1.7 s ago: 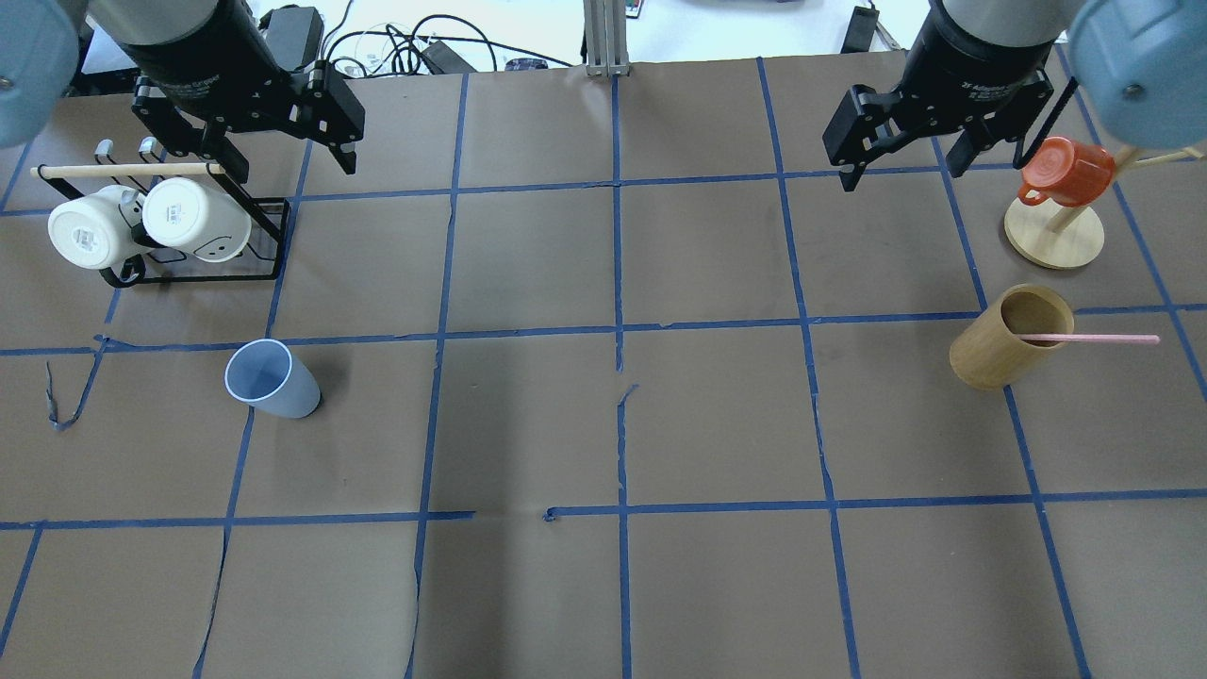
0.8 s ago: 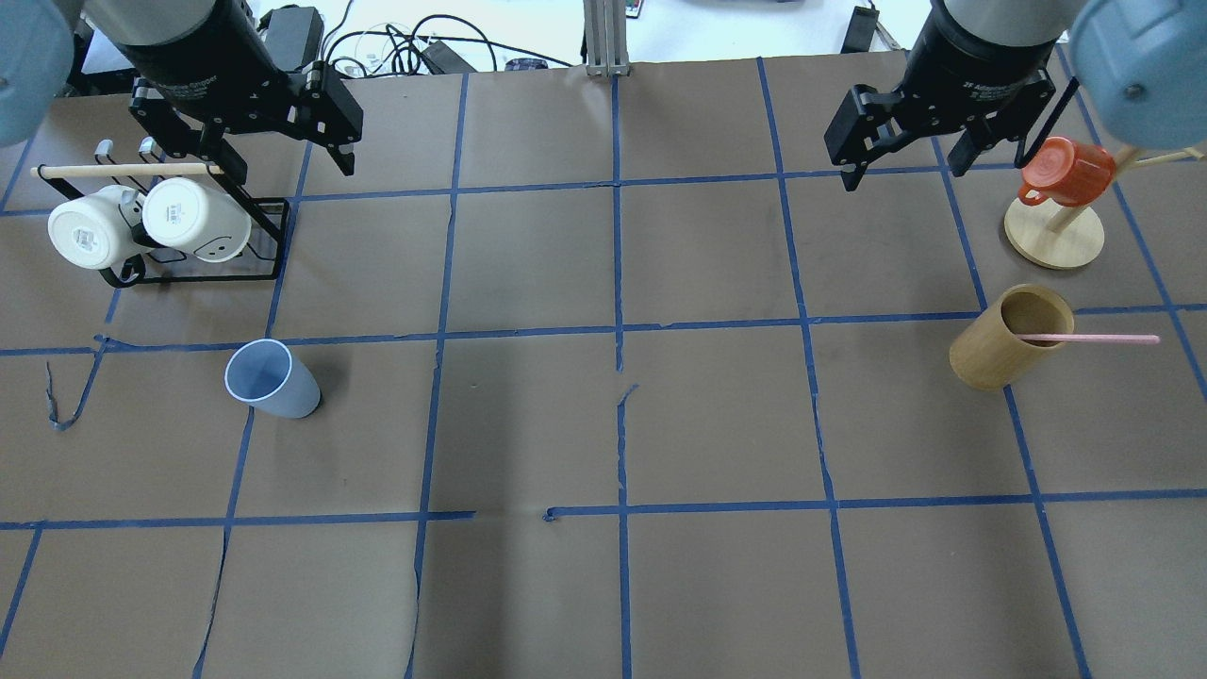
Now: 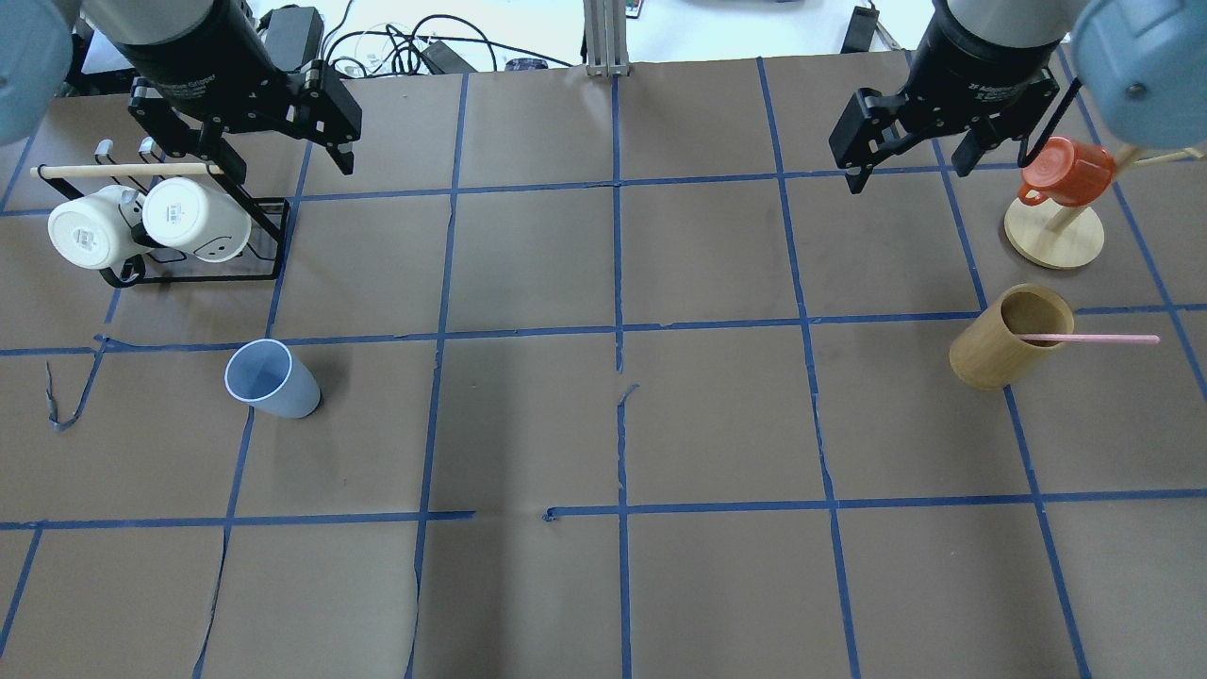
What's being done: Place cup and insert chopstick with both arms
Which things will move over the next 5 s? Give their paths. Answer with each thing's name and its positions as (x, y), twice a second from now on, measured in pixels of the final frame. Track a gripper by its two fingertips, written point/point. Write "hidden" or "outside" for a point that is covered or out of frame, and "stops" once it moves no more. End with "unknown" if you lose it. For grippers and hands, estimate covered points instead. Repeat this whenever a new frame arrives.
robot's left gripper: (247, 175)/(345, 165) (249, 176)/(347, 166) (249, 176)/(347, 166) (250, 177)/(348, 167) (248, 177)/(346, 167) (248, 177)/(346, 167) (248, 180)/(346, 171) (260, 267)/(349, 261) (244, 354)/(321, 355) (259, 373)/(326, 374) (292, 379)/(301, 380)

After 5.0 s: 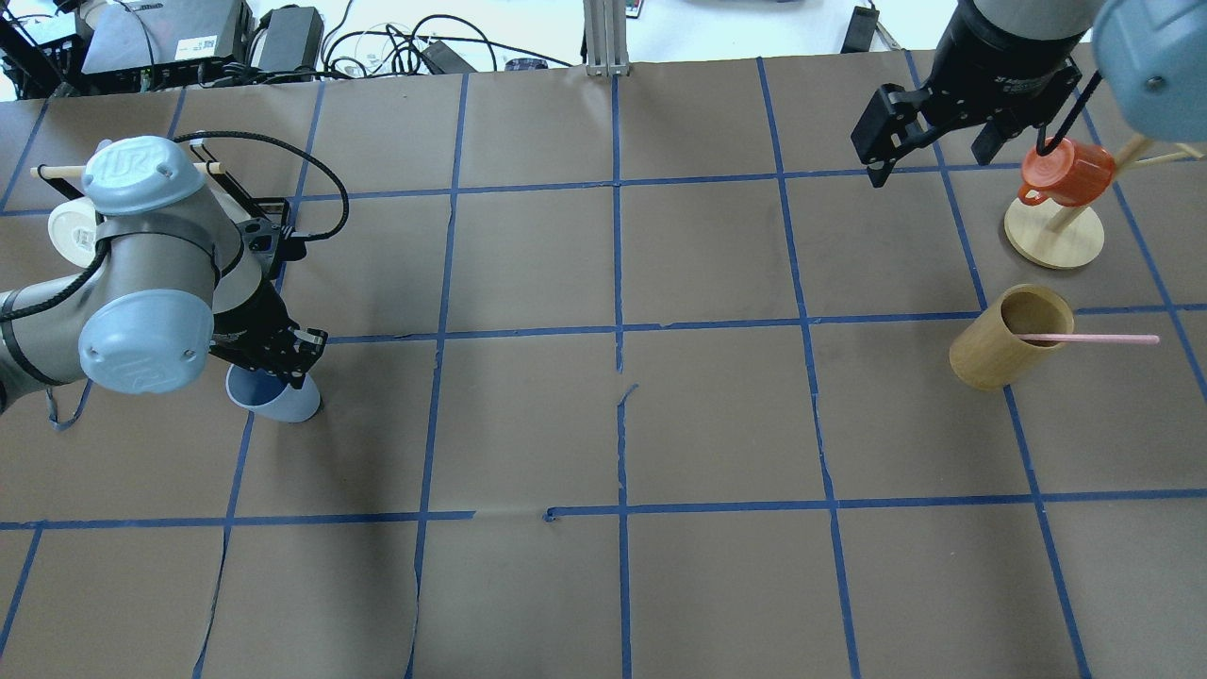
light blue cup: (274, 387) (339, 360) (408, 335) (523, 393) (613, 455) (621, 459) (630, 453) stops
pink chopstick: (1075, 338) (1075, 338) (1075, 338) (1075, 338) (1075, 338) (1074, 337) (1071, 335) (1083, 321) (1099, 304) (1118, 281) (1054, 262)
robot's left gripper: (292, 379)/(300, 379) (299, 349)/(302, 349) (438, 317)/(442, 316) (581, 386)/(584, 385) (645, 441)/(648, 440) (649, 446)/(652, 445) (633, 426)/(671, 421) (539, 314)/(618, 303) (382, 244)/(469, 235) (280, 243)/(378, 231) (266, 235)/(364, 223)
robot's right gripper: (879, 177)/(976, 158) (982, 206)/(1076, 181) (1066, 289)/(1146, 261) (1076, 338)/(1151, 310) (1080, 367)/(1146, 341) (1094, 364)/(1132, 349) (1114, 361)/(1122, 358) (1134, 347)/(1138, 345) (1159, 332)/(1164, 330) outside (1151, 265)/(1158, 264)

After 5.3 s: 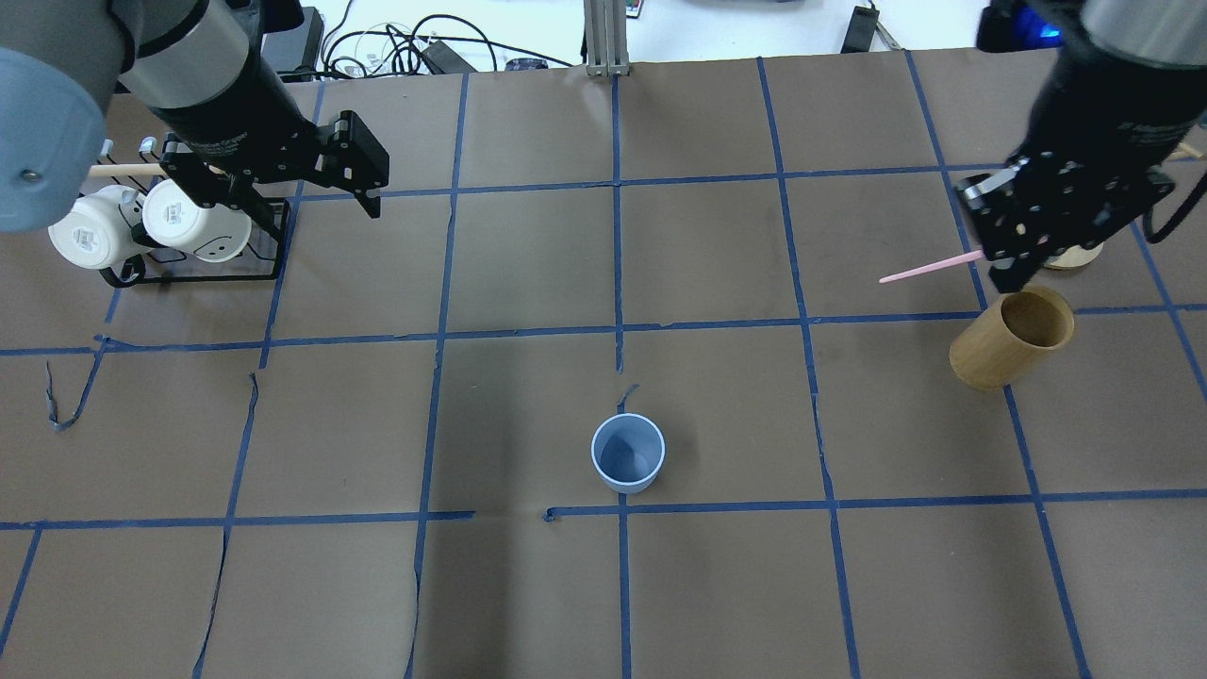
pink chopstick: (952, 262) (739, 334) hidden (643, 430) (631, 441) (626, 443) (625, 451) (619, 485) stops
robot's right gripper: (997, 285)/(1004, 285) (736, 374)/(742, 375) (675, 442)/(681, 442) (636, 467)/(642, 467) (632, 481)/(638, 481) (626, 468)/(631, 468) (624, 467)/(631, 467) (612, 465)/(646, 466) (609, 401)/(681, 397) (654, 303)/(752, 291) (789, 210)/(895, 194)

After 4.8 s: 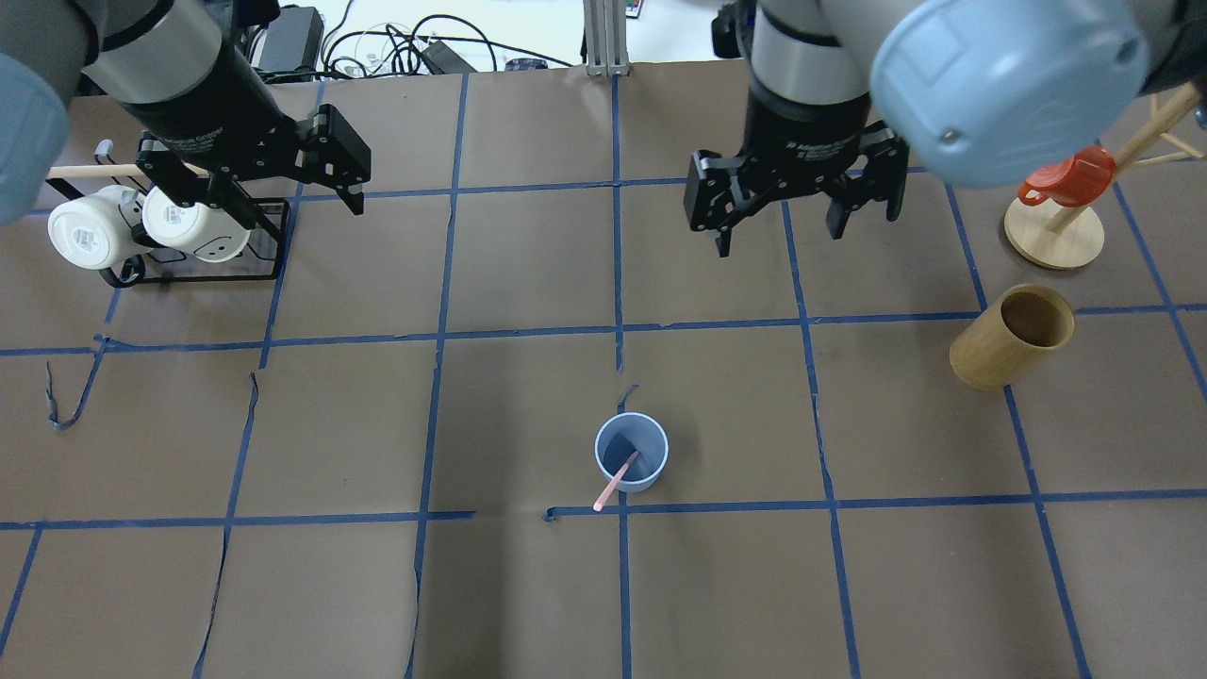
robot's right gripper: (725, 248)/(827, 233) (837, 190)/(944, 173) (860, 161)/(967, 144) (864, 145)/(971, 128) (877, 153)/(983, 141) (874, 166)/(980, 155) stops

